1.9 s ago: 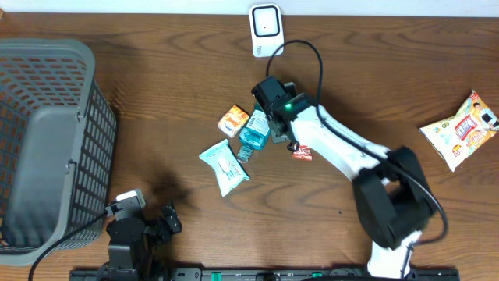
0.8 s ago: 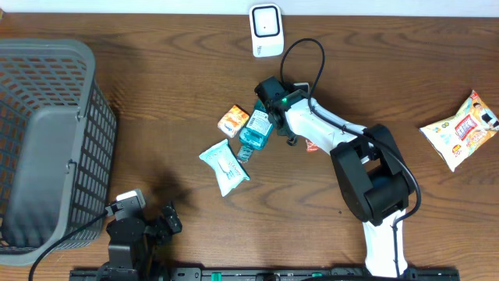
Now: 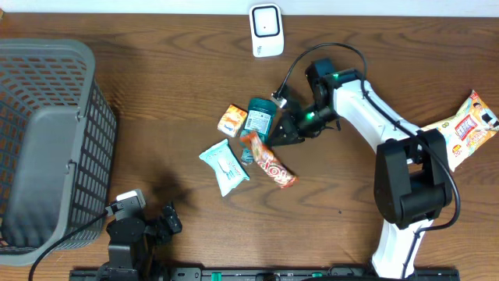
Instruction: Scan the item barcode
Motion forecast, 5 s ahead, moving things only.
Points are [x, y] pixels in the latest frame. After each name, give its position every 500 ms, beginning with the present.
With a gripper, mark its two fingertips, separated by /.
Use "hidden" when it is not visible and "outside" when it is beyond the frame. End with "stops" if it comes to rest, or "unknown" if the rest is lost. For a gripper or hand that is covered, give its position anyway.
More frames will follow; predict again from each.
red candy bar: [269, 160] [288, 183] [288, 183] [287, 182] [285, 178] [253, 200] [243, 197] [234, 192] [230, 180] [244, 177] [249, 176]
robot's right gripper: [266, 144]/[266, 144] [259, 150]/[268, 148] [259, 182]/[289, 163] [283, 195]/[297, 185] [289, 184]/[289, 184] [249, 210]/[249, 210] [236, 207]/[236, 207] [233, 203]/[233, 203] [226, 186]/[226, 186] [242, 173]/[272, 166] [245, 171]/[276, 150]

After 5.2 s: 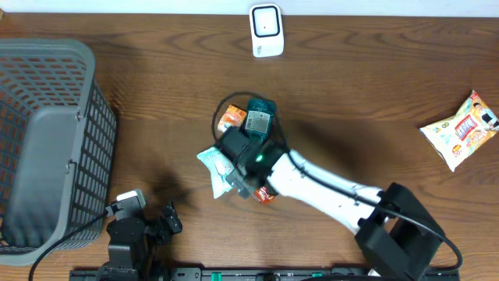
red candy bar: [249, 176] hidden [250, 175] [254, 173] [256, 176] [250, 177] [243, 167] [240, 169] [251, 180] [257, 168] [258, 109]
pale mint wipes packet: [221, 169] [221, 169] [221, 168] [221, 169] [224, 174] [225, 180] stops
robot's right gripper: [242, 180]/[269, 154] [241, 185]/[265, 156] [240, 198]/[258, 171] [248, 183]/[256, 169] [262, 179]/[263, 178] [246, 184]/[246, 184] [233, 164]/[233, 164] [234, 169]/[234, 169] [242, 181]/[242, 181] [257, 191]/[257, 191] [251, 102]/[251, 102]

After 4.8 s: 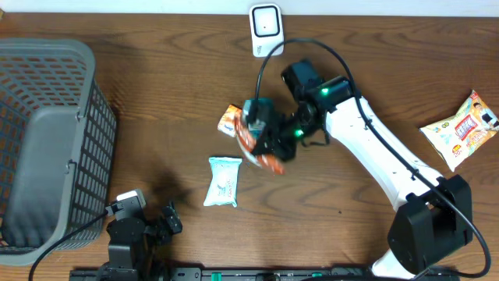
red candy bar: [257, 146] [260, 54] hidden [261, 11] hidden [437, 103] stops
robot's right gripper: [252, 151]/[252, 151] [260, 50]/[260, 50] outside [264, 14]/[264, 14] [332, 34]/[332, 34] [423, 97]/[423, 97] [432, 75]/[472, 83] [316, 48]/[353, 53] [231, 145]/[265, 132] [213, 180]/[243, 163] [207, 183]/[235, 174]

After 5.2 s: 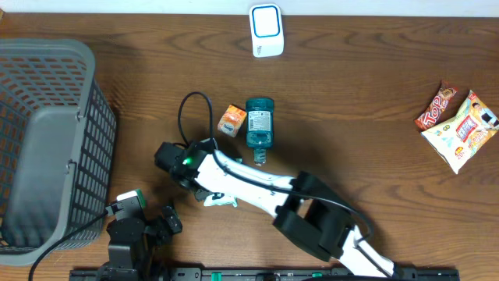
pale mint wipes packet: [223, 181] [231, 176] [239, 171] [251, 157] [253, 158] [253, 162] [238, 167] [222, 172] [219, 176] [220, 178] [223, 177]
teal mouthwash bottle: [260, 130] [260, 130] [260, 130] [267, 125] stops
robot's right gripper: [210, 187]/[237, 177] [226, 186]/[240, 180] [229, 168]/[241, 161] [235, 156]/[254, 145] [241, 160]/[255, 148] [265, 158]/[265, 158] [222, 170]/[222, 170] [219, 175]/[219, 175] [219, 180]/[219, 180] [224, 183]/[224, 183] [222, 185]/[222, 185]

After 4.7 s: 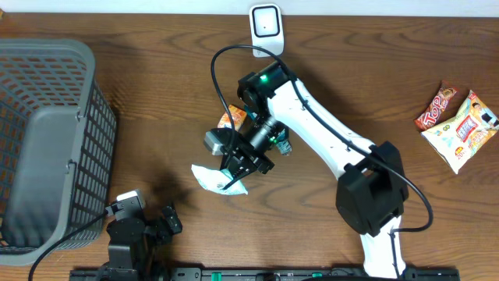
pale mint wipes packet: [219, 180] [227, 175] [251, 105] [268, 54] [274, 35] [280, 19] hidden [440, 94] stops
robot's right gripper: [222, 185]/[222, 185] [229, 180]/[229, 180] [264, 95]/[264, 95] [288, 33]/[288, 33] [280, 17]/[281, 16] [288, 21]/[288, 21] [394, 49]/[394, 49] [431, 99]/[466, 102] [409, 21]/[449, 33] [272, 85]/[305, 74] [257, 130]/[285, 115]

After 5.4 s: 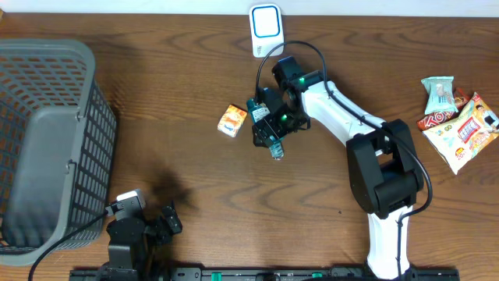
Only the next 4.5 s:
teal mouthwash bottle: [265, 126] [262, 126] [250, 131] [142, 180] stops
small orange box: [232, 120] [231, 121] [218, 127] [144, 148] stops
robot's right gripper: [256, 142]/[281, 128] [257, 136]/[273, 128] [256, 135]/[258, 135] [255, 138]/[267, 133] [246, 137]/[261, 131] [186, 146]/[194, 128] [157, 158]/[163, 137] [153, 156]/[162, 141] [146, 140]/[154, 132] [157, 135]/[157, 135]

